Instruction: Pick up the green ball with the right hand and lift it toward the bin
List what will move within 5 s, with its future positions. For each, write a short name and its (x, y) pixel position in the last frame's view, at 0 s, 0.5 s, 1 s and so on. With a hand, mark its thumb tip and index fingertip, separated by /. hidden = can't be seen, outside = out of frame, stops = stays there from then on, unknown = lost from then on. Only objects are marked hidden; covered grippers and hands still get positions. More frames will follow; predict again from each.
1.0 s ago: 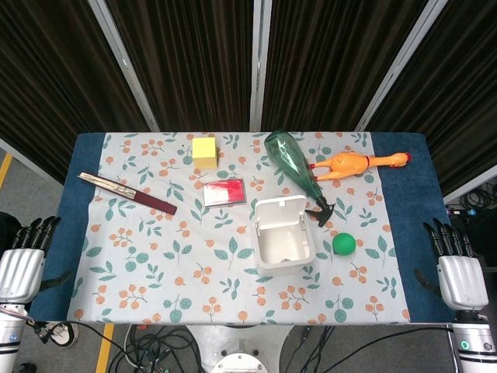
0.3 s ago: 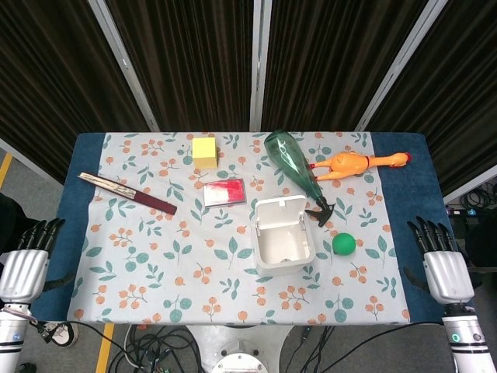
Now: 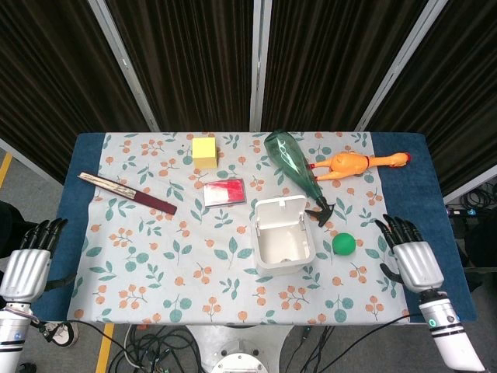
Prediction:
green ball: (344, 244) (344, 244) (344, 244) (343, 245) (343, 244) (348, 232) (321, 232) (292, 241) (271, 256) (269, 260) (269, 261)
left robot hand: (76, 274)/(67, 220) (74, 277)/(64, 221) (75, 275)/(67, 220) (75, 275)/(67, 220) (75, 275)/(67, 220) (75, 276)/(67, 221) (73, 278)/(64, 223) (72, 278)/(64, 224) (72, 278)/(63, 223) (71, 276)/(61, 221) (68, 273)/(57, 219)
right robot hand: (381, 265)/(375, 221) (349, 260)/(336, 219) (345, 262)/(328, 225) (342, 259)/(328, 228) (342, 256)/(331, 234) (346, 244)/(335, 220) (320, 245)/(306, 220) (300, 249)/(282, 224) (315, 248)/(294, 209) (370, 246)/(362, 203) (422, 257)/(429, 214)

